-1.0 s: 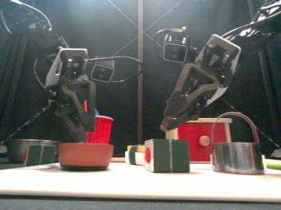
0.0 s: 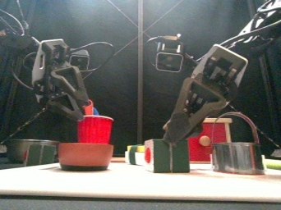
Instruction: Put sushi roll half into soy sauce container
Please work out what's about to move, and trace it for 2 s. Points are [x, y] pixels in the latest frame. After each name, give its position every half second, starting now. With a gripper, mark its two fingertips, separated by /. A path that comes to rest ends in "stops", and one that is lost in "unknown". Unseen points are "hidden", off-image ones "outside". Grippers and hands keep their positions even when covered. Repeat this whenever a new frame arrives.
green sushi roll half: [167, 156] [161, 155] [128, 121] [92, 115] [85, 122]
left gripper: [89, 105]/[82, 120] [84, 110]/[78, 125] [77, 107]/[72, 120] [74, 107]/[70, 121] [74, 108]/[70, 122]
right gripper: [169, 146]/[164, 141] [165, 161]/[162, 156] [129, 125]/[133, 129] [89, 117]/[100, 125] [83, 124]/[94, 130]

